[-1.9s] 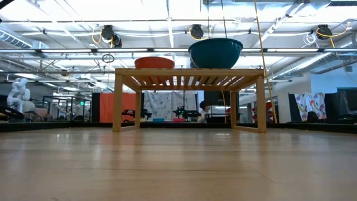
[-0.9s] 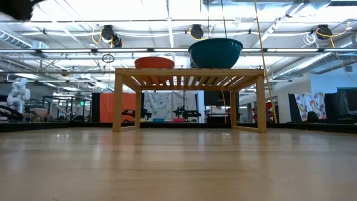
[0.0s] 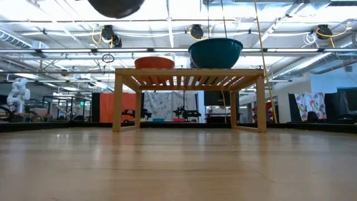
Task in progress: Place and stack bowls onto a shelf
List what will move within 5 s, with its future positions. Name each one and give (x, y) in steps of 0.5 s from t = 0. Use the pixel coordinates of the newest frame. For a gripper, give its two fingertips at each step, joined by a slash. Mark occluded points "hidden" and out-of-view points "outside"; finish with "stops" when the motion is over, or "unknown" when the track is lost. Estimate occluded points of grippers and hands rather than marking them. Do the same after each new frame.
gray bowl: (115, 2) (128, 20) (140, 38) (148, 50) (150, 54) (151, 57) stops
robot's left gripper: (108, 6)/(108, 6) (132, 16)/(132, 16) (142, 43)/(142, 43) (140, 57)/(140, 56) (142, 59)/(143, 58) (144, 55)/(145, 54) (134, 23)/(135, 22) outside outside outside outside
robot's right gripper: outside outside outside outside outside outside outside outside outside/(333, 8) outside outside

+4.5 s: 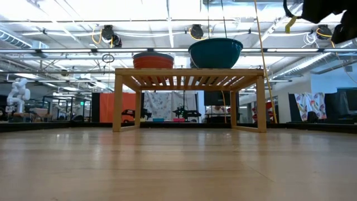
white ribbed bowl: hidden hidden hidden hidden hidden hidden (228, 1) (181, 1) (162, 8) (160, 9) (160, 9)
robot's right gripper: outside outside outside outside outside (320, 18)/(320, 18) (223, 11)/(223, 11) outside (159, 20)/(159, 20) stops

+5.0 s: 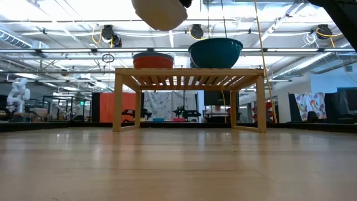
white ribbed bowl: (160, 9) (168, 10) (189, 9) (208, 11) (222, 9) (263, 5) (303, 1) (282, 9) (260, 17) (253, 18) (250, 16)
robot's right gripper: (159, 20)/(159, 20) (165, 25)/(165, 25) (177, 28)/(177, 28) (189, 37)/(189, 37) (196, 33)/(196, 33) (222, 3)/(222, 3) (266, 21)/(265, 21) (249, 44)/(249, 44) (235, 51)/(235, 51) (225, 49)/(225, 49) (226, 47)/(226, 47)

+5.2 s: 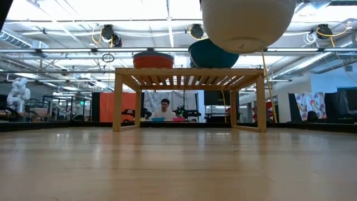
white ribbed bowl: (249, 16) (259, 13) (265, 9) (282, 9) (299, 9) (310, 5) (322, 5) (345, 38) (351, 42) (311, 14) (241, 6)
large teal bowl: (215, 53) (220, 67) (228, 91) (239, 101) (249, 111) (253, 116) stops
robot's left gripper: outside outside outside outside (169, 9)/(165, 7) (134, 22)/(130, 20) (148, 18)/(144, 15) (152, 13)/(149, 11) (154, 17)/(151, 15) (149, 4)/(146, 1) outside
robot's right gripper: (226, 46)/(226, 46) (228, 47)/(228, 47) (228, 45)/(228, 45) (228, 45)/(228, 45) (252, 47)/(252, 47) (272, 31)/(272, 31) (289, 32)/(289, 32) (325, 67)/(325, 67) (336, 93)/(336, 93) (289, 25)/(289, 25) (216, 22)/(216, 22)

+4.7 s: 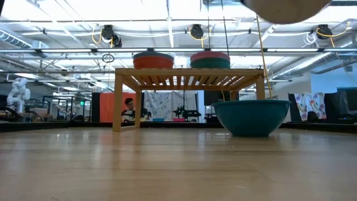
white ribbed bowl: (287, 1) (210, 8) (193, 27) (223, 33) (231, 50) (228, 51) (225, 52) (221, 52) (226, 52) stops
robot's right gripper: (256, 18)/(256, 18) (194, 23)/(194, 23) (185, 42)/(185, 42) (215, 47)/(215, 47) (223, 62)/(223, 62) (217, 64)/(217, 64) (216, 64)/(216, 64) (220, 66)/(219, 67) (230, 66)/(229, 66) (231, 51)/(231, 52) (260, 15)/(258, 18)

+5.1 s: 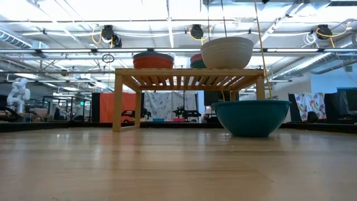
robot's left gripper: outside outside (210, 38)/(207, 37) (229, 74)/(226, 75) (230, 85)/(227, 86) (236, 92)/(233, 93) (232, 93)/(230, 94) (234, 100)/(232, 101) (233, 101)/(231, 102) (237, 99)/(235, 100) (233, 96)/(231, 96)
robot's right gripper: (265, 7)/(263, 10) outside outside stops

